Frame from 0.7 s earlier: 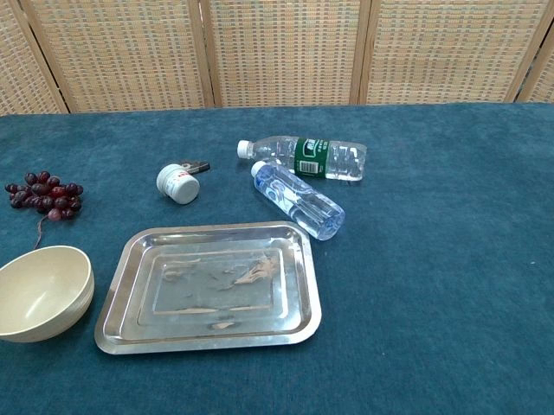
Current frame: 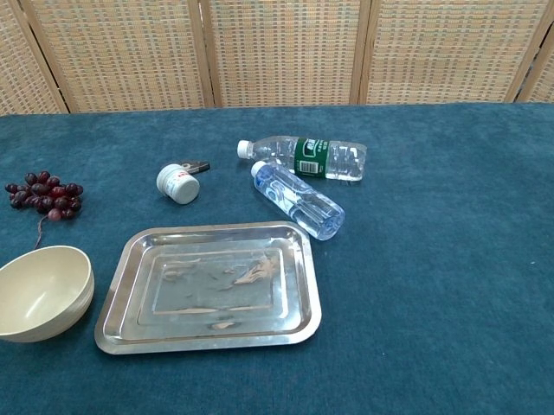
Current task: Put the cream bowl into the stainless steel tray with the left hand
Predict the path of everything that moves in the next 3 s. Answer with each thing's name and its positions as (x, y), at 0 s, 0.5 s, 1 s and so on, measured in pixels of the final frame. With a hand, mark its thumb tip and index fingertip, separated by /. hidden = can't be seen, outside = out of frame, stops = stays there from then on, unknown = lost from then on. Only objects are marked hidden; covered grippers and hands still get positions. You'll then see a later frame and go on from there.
cream bowl: (42, 293) (42, 293) (40, 293) (68, 219) (125, 232) (188, 271) (184, 270)
left robot hand: outside (0, 333)/(14, 292) (0, 334)/(6, 317) (29, 257)/(28, 248) (79, 274)/(102, 240) (133, 318)/(186, 253) (13, 93)/(0, 30)

